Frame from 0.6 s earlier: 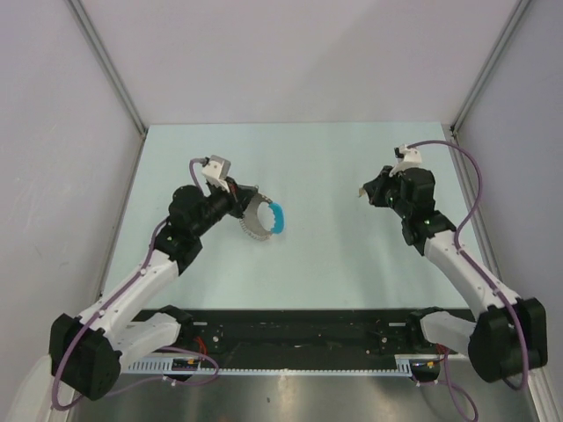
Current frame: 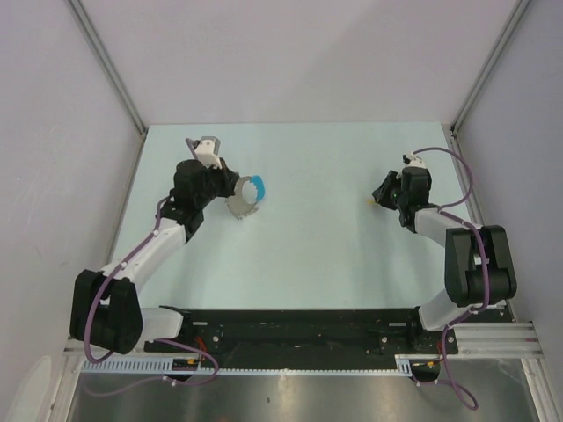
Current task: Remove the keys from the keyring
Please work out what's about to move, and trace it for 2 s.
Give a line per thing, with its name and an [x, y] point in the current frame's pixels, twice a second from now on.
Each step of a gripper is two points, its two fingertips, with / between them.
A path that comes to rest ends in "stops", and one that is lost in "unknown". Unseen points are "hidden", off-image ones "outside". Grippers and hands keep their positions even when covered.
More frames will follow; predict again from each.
large metal keyring with blue grip: [245, 196] [242, 202] [245, 208] [250, 219] [248, 224]
robot's left gripper: [237, 175]/[237, 175] [234, 182]/[234, 182] [226, 191]/[226, 191] [212, 212]/[224, 208] [227, 188]/[250, 191]
robot's right gripper: [374, 193]/[379, 195] [365, 176]/[391, 181] [362, 194]/[389, 199] [363, 194]/[390, 199] [352, 201]/[378, 206]

